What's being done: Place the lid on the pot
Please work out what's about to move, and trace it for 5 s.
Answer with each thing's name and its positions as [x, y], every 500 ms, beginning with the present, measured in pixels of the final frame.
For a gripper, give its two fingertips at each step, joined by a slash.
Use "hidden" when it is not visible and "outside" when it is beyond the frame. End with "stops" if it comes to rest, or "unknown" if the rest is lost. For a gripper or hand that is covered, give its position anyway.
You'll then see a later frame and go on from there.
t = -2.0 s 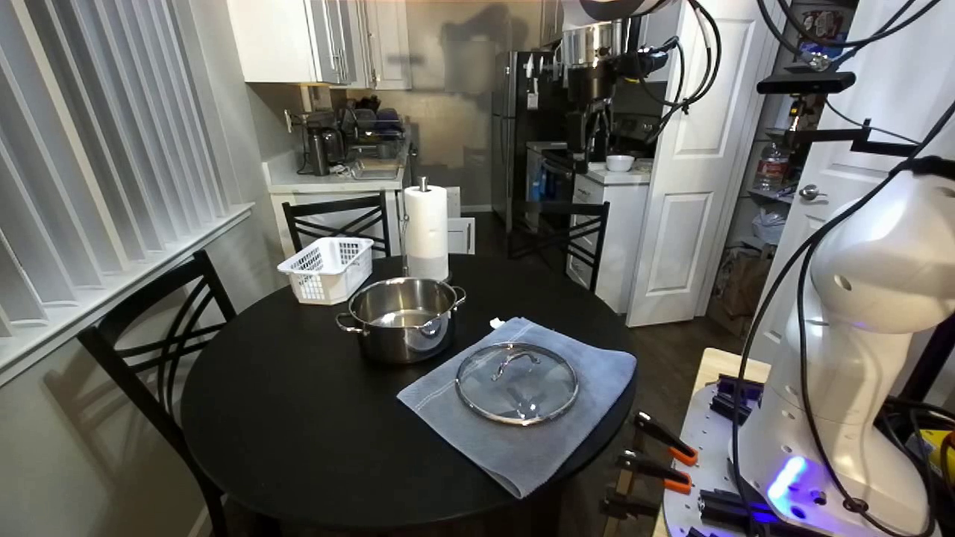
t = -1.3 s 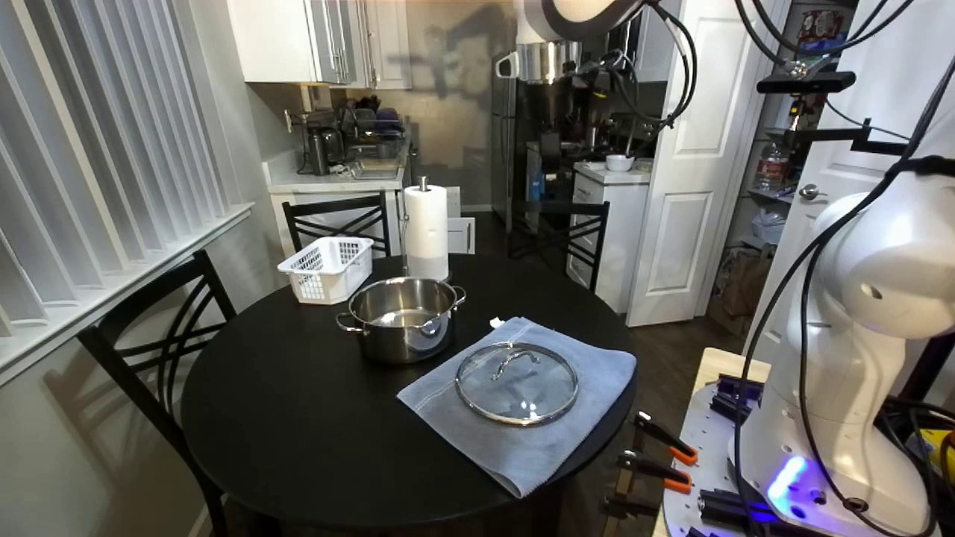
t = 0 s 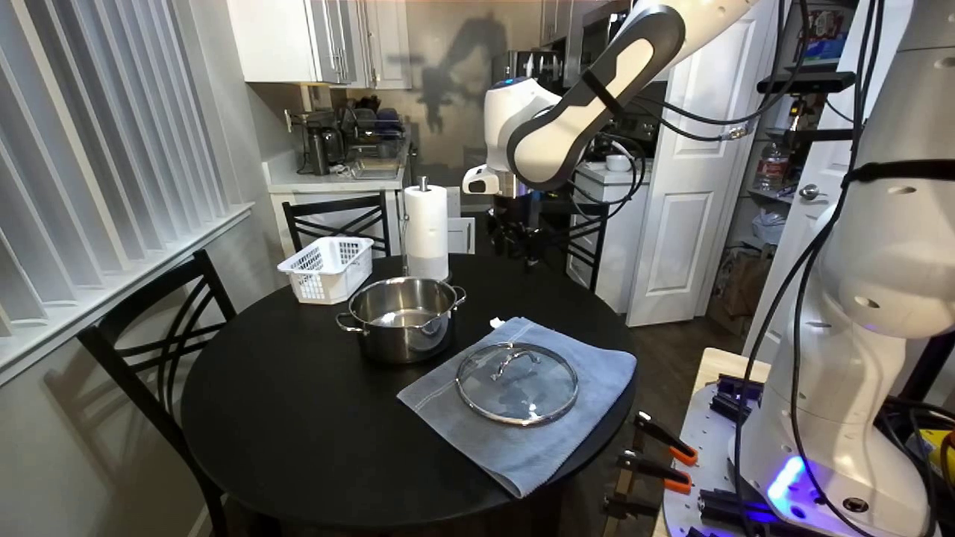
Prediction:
glass pot lid: [516, 382] [516, 382] [516, 382] [516, 382] [516, 382] [516, 382] [517, 383] [518, 381] [517, 368] [507, 347] [473, 316]
gripper: [501, 255]/[528, 272] [507, 277]/[538, 291] [523, 318]/[556, 327] [515, 328]/[545, 342] [511, 349]/[542, 366] [513, 356]/[536, 369] [518, 359]/[526, 364] [518, 359]/[524, 362] [512, 343]/[518, 347] [508, 324]/[514, 328] [475, 290]/[480, 294]

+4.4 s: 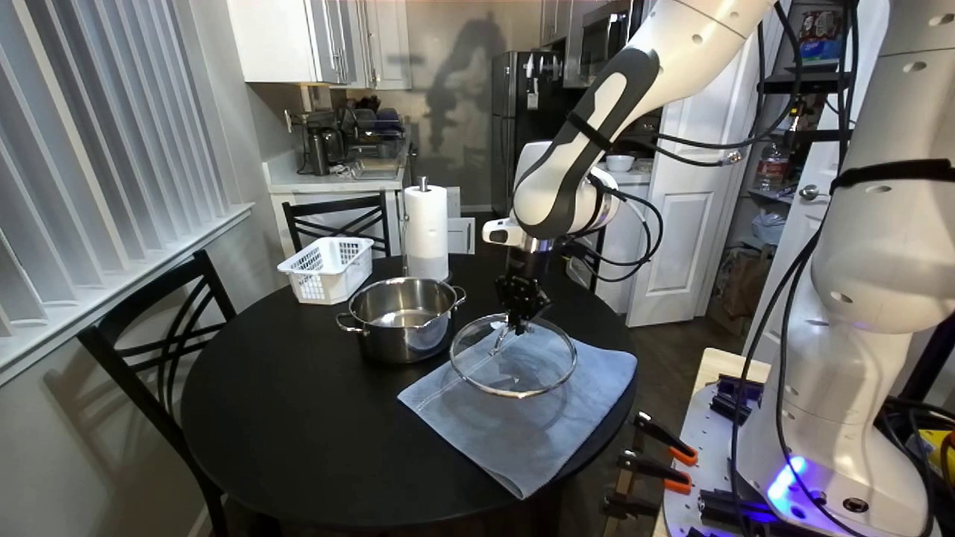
glass pot lid: [513, 354] [481, 322] [442, 294] [419, 280] [411, 283] [407, 291] [401, 294] stops
gripper: [513, 330]/[519, 334] [482, 296]/[487, 300] [444, 269]/[448, 273] [422, 254]/[425, 257] [412, 264]/[414, 267] [408, 273]/[410, 276] [401, 273]/[403, 276] [401, 276]/[403, 279] [405, 279]/[407, 281] [408, 280]/[410, 282] [402, 270]/[408, 276]

